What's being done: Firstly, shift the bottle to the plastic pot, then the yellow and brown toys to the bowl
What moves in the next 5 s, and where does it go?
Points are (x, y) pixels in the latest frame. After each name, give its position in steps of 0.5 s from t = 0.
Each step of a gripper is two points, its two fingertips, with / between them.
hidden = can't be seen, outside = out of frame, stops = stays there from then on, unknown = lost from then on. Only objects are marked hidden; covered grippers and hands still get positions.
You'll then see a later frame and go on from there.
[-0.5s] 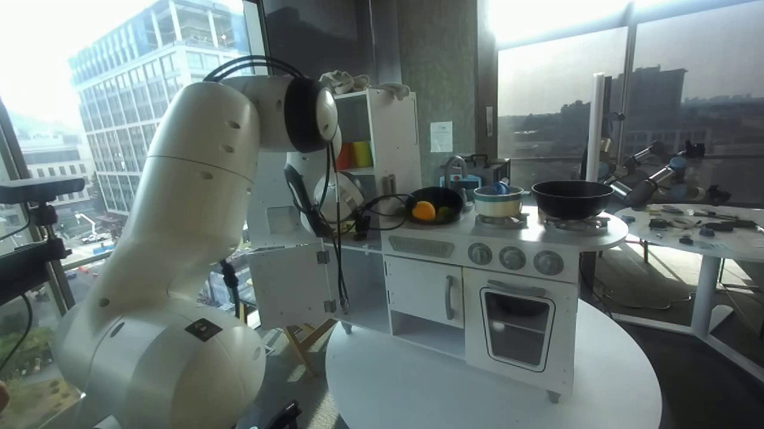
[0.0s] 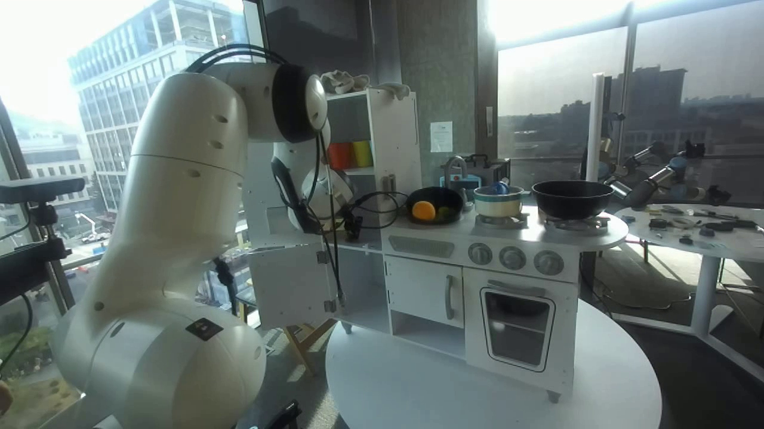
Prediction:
brown toy: hidden hidden (344, 217) (379, 192) (414, 166) (437, 157) (440, 182) (443, 200) hidden hidden hidden
gripper: (356, 237)/(352, 237) (345, 231)/(341, 231) (347, 219)/(344, 218) (375, 183)/(372, 183) (423, 148)/(419, 148) (448, 157)/(443, 157) (444, 183)/(440, 182) (438, 197)/(434, 196) (436, 191)/(421, 190) (440, 191)/(416, 188) (416, 190)/(397, 189)

